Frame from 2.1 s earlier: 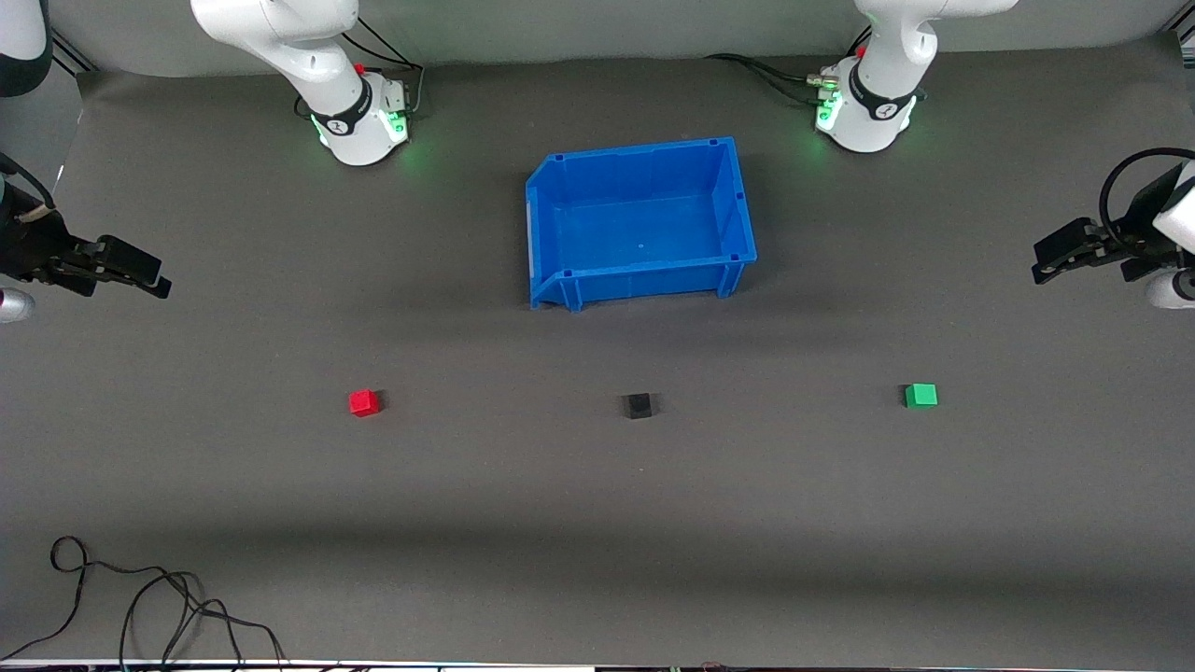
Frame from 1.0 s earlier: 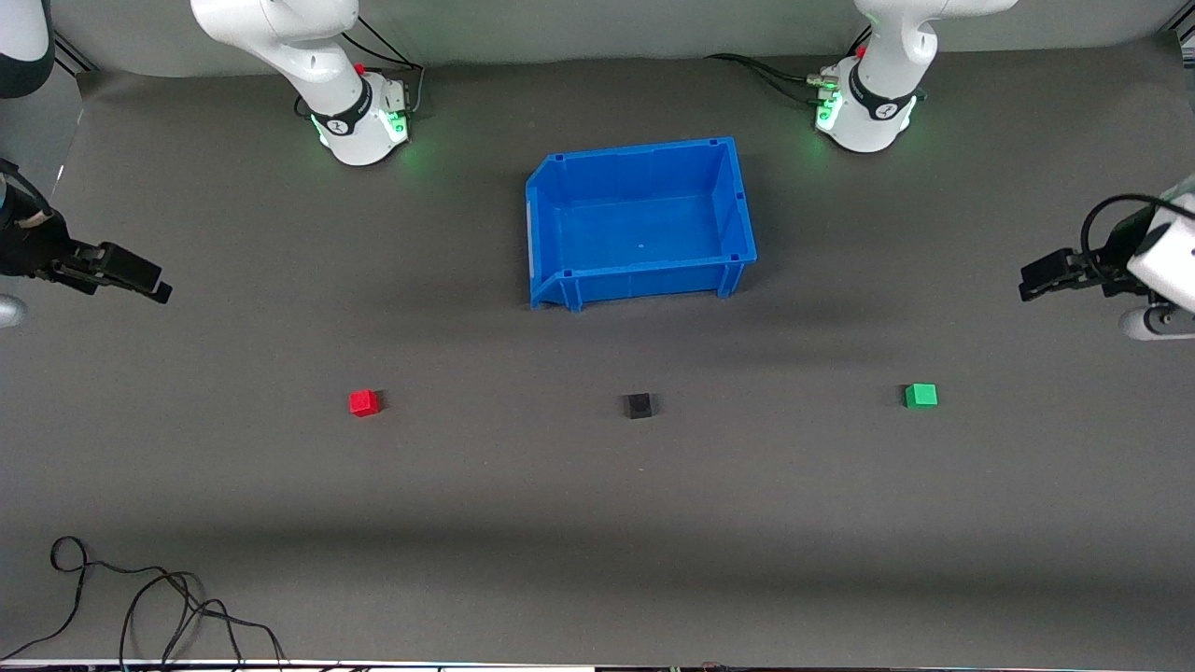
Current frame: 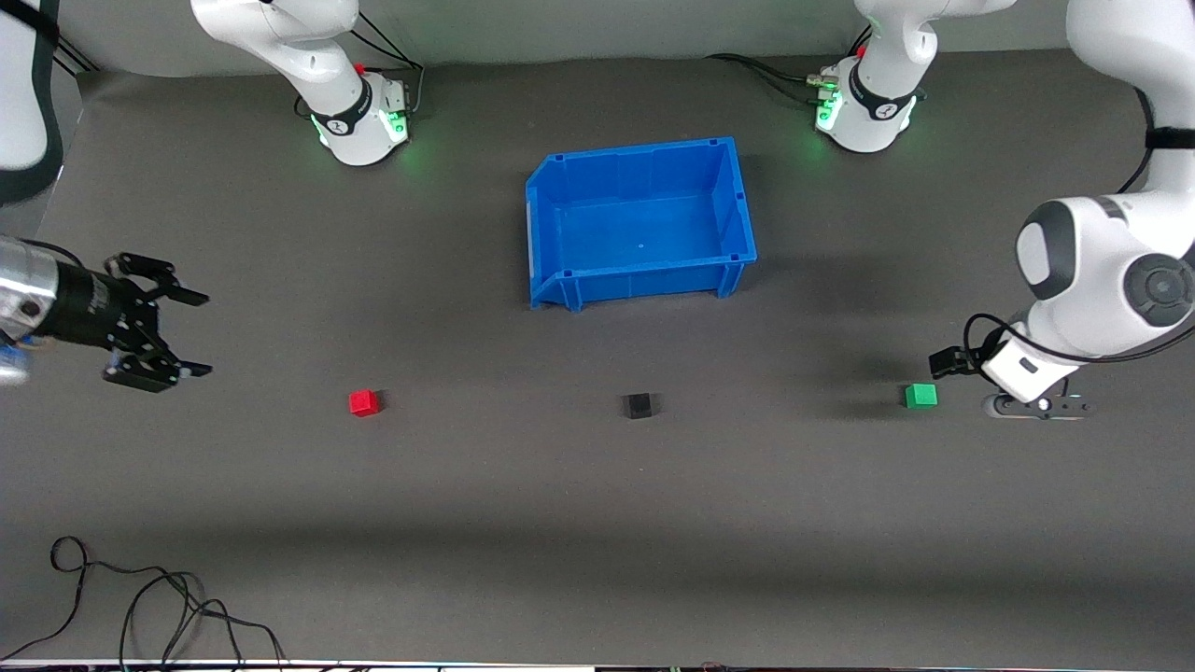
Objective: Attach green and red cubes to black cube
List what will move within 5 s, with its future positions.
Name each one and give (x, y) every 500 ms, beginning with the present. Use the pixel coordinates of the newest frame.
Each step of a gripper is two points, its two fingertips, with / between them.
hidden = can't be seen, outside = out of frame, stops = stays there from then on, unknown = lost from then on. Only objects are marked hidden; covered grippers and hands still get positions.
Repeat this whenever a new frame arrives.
red cube: (364, 401) (364, 401) (364, 401) (364, 401) (364, 401) (366, 407) (367, 413) (420, 411) (497, 406) (558, 401) (590, 405)
green cube: (921, 396) (921, 396) (921, 396) hidden hidden (921, 396) (906, 397) (878, 393) (846, 387) (801, 385) (735, 389)
robot's left gripper: (939, 373)/(995, 373) (914, 397)/(964, 398) (902, 402)/(948, 403) (908, 405)/(943, 406) (911, 407)/(937, 407) (913, 407)/(935, 408) (908, 415)/(929, 410) (883, 408)/(902, 397) (872, 398)/(887, 382) (809, 402)/(815, 382) (743, 402)/(743, 382)
robot's right gripper: (204, 304)/(206, 368) (271, 343)/(273, 400) (321, 368)/(325, 417) (345, 384)/(347, 431) (357, 387)/(360, 433) (364, 400)/(365, 422) (363, 405)/(365, 425) (409, 405)/(410, 427) (505, 399)/(504, 421) (558, 393)/(557, 415) (589, 403)/(589, 424)

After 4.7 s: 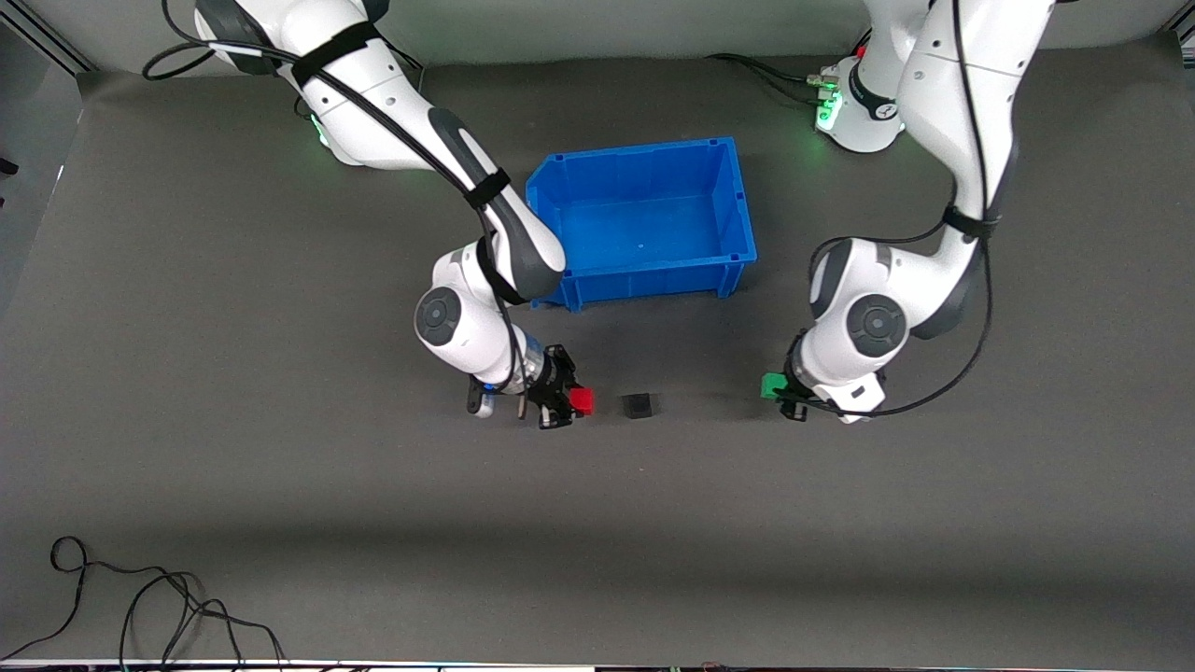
red cube: (581, 399) (599, 411) (611, 407) (619, 402) stops
green cube: (773, 386) (700, 391) (674, 396) (662, 399) stops
robot's left gripper: (784, 401)/(786, 380) (707, 404)/(706, 383) (679, 408)/(676, 388) (675, 413)/(672, 393) (672, 420)/(669, 392) (693, 438)/(693, 387) (759, 423)/(775, 369) (853, 400)/(885, 351) (928, 337)/(978, 299) (996, 290)/(1063, 269) (1020, 249)/(1101, 245)
robot's right gripper: (579, 394)/(577, 415) (595, 409)/(596, 429) (610, 401)/(611, 420) (618, 395)/(620, 415) (618, 392)/(620, 424) (581, 398)/(583, 448) (493, 392)/(506, 445) (386, 367)/(413, 419) (300, 342)/(341, 386) (197, 308)/(256, 335) (115, 305)/(183, 315)

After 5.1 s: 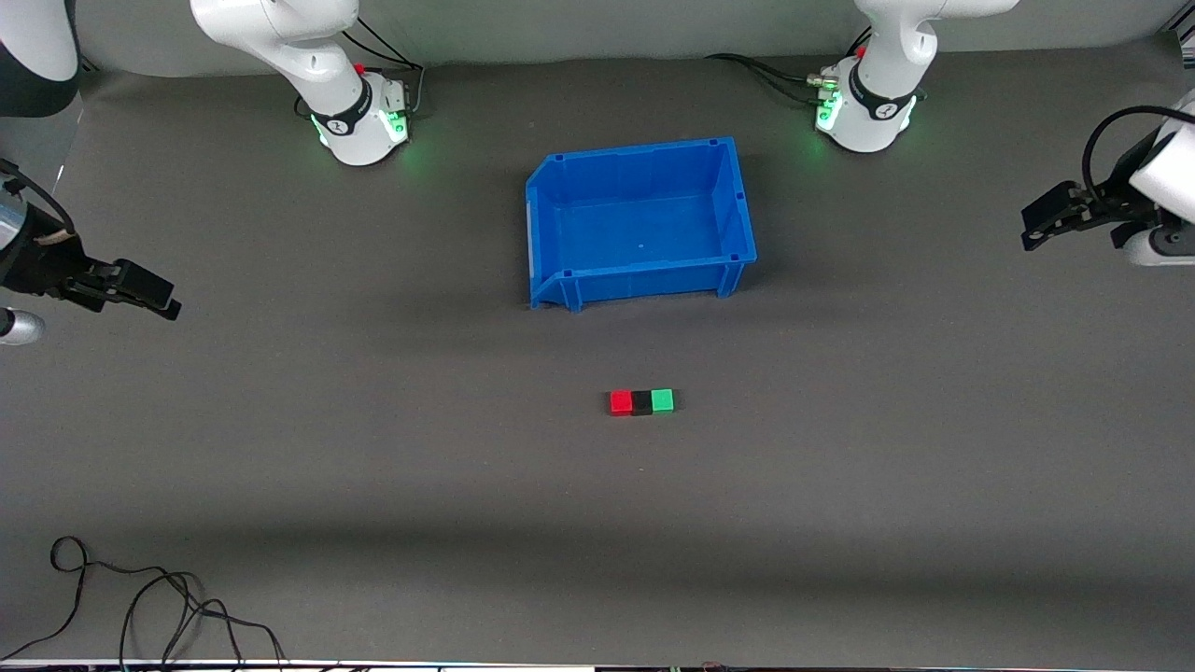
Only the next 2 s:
robot's left gripper: (1027, 245)/(1109, 242) (1053, 239)/(1135, 238) stops
robot's right gripper: (106, 306)/(175, 313) (74, 301)/(145, 305) (86, 296)/(157, 298) stops

